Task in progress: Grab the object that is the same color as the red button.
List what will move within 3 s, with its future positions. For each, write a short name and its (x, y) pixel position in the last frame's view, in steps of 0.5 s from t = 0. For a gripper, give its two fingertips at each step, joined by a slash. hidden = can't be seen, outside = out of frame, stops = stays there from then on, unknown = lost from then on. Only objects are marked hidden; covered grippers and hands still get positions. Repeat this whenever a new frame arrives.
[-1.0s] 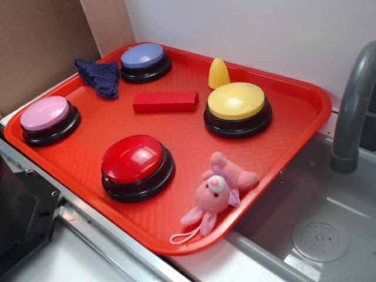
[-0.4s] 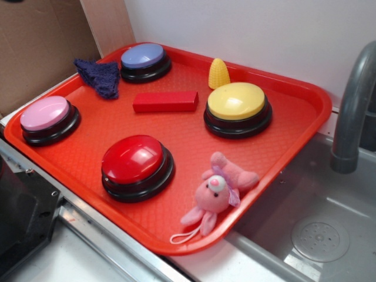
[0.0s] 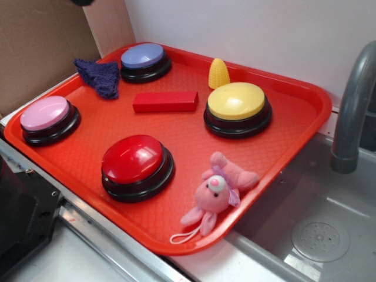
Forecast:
red rectangular block: (166, 102) (166, 102) (166, 102) (166, 102) (166, 103) (157, 87) (148, 70)
robot's right gripper: outside (145, 25)/(141, 51) (157, 70)/(148, 93) (167, 90)/(154, 113) (169, 96)/(159, 120) (169, 99)/(161, 117) (139, 67)/(143, 86)

